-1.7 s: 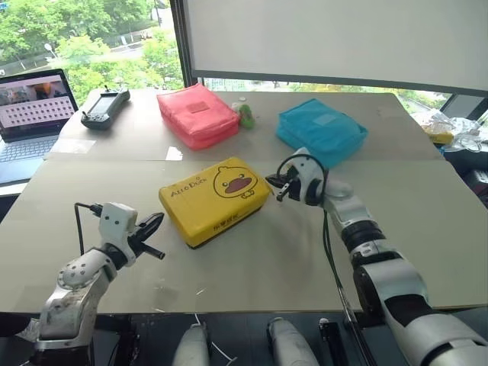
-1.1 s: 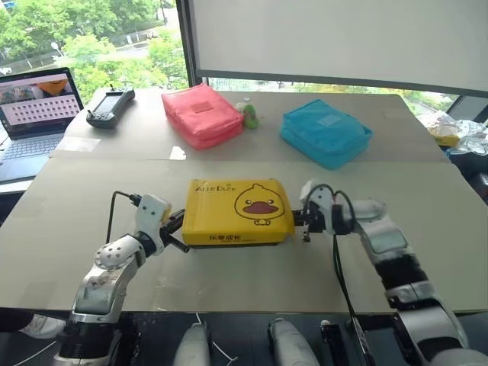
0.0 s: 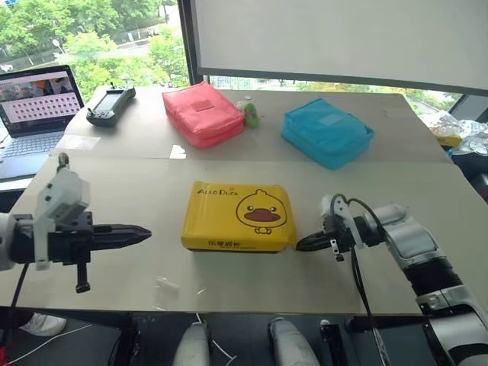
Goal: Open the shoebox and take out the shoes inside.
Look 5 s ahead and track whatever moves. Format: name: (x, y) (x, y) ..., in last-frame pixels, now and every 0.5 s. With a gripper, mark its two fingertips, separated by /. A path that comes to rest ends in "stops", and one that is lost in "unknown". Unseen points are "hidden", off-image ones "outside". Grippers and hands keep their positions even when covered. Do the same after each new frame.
yellow-lidded shoebox: (238, 218) (230, 203) (228, 203) (228, 204) (228, 204) (228, 204) (228, 204) (224, 197) stops
pink shoe with white sole: hidden (223, 224) (223, 224) (223, 224) (223, 224) (223, 224) (223, 222) (217, 209) (216, 202) stops
pink shoe with white sole: hidden (230, 201) (230, 201) (230, 201) (230, 201) (230, 201) (230, 201) (228, 190) (231, 185) stops
left gripper: (152, 234)/(150, 231) (146, 245)/(144, 242) (149, 250)/(147, 248) (159, 255)/(158, 252) (164, 260)/(163, 257) (164, 261)/(162, 259) (162, 261)/(160, 259) (163, 257)/(161, 255) stops
right gripper: (296, 248)/(297, 245) (270, 182)/(272, 179) (265, 192)/(265, 180) (266, 232)/(258, 201) (258, 230)/(253, 205) (254, 229)/(251, 208) (252, 228)/(254, 215) (242, 218)/(248, 208) (239, 211)/(246, 202) stops

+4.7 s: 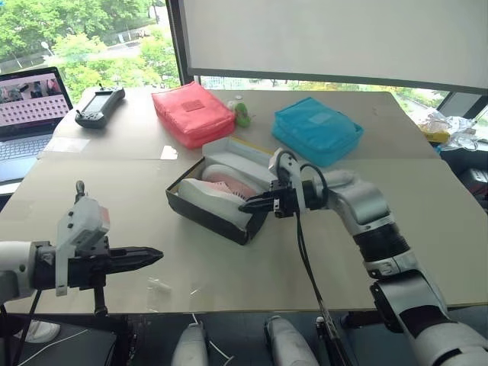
yellow-lidded shoebox: (228, 192) (226, 195) (229, 183) (232, 181) stops
pink shoe with white sole: (216, 201) (214, 197) (217, 181) (220, 181) (220, 186) (223, 179) (228, 159) (269, 154) (371, 173) (350, 189) (350, 189)
pink shoe with white sole: (233, 183) (231, 184) (236, 172) (238, 172) (239, 176) (240, 175) (241, 175) (241, 180) stops
left gripper: (163, 255)/(162, 252) (165, 254)/(163, 252) (164, 252)/(162, 249) (167, 250)/(165, 247) (170, 248)/(168, 245) (171, 245)/(169, 243) (172, 243)/(170, 241) (176, 241)/(174, 239) (183, 237)/(181, 235) stops
right gripper: (238, 209)/(245, 201) (239, 207)/(246, 199) (238, 193)/(246, 185) (241, 196)/(249, 188) (243, 203)/(250, 194) (246, 196)/(253, 188) (249, 176)/(258, 169) (286, 173)/(296, 166) (384, 191)/(392, 184) (349, 240)/(361, 206) (252, 184)/(263, 154)

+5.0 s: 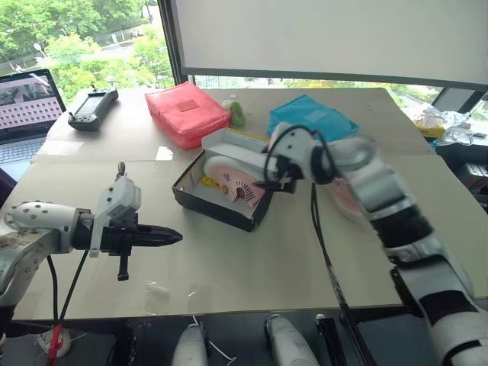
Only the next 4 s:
pink shoe with white sole: (241, 180) (239, 177) (237, 173) (233, 171) (232, 151) (290, 153) (353, 170) (405, 184) (407, 191)
left gripper: (183, 238)/(181, 236) (178, 244)/(176, 242) (172, 250)/(171, 248) (177, 248)/(176, 245) (182, 246)/(181, 244) (188, 246)/(187, 243) (191, 245)/(189, 242) (185, 239)/(183, 236) (145, 211)/(142, 210)
right gripper: (252, 184)/(263, 154) (241, 189)/(247, 166) (235, 192)/(239, 178) (231, 178)/(236, 172) (236, 138)/(240, 134) (297, 141)/(299, 137) (364, 160)/(363, 155) (409, 177)/(409, 172) (365, 191)/(390, 186)

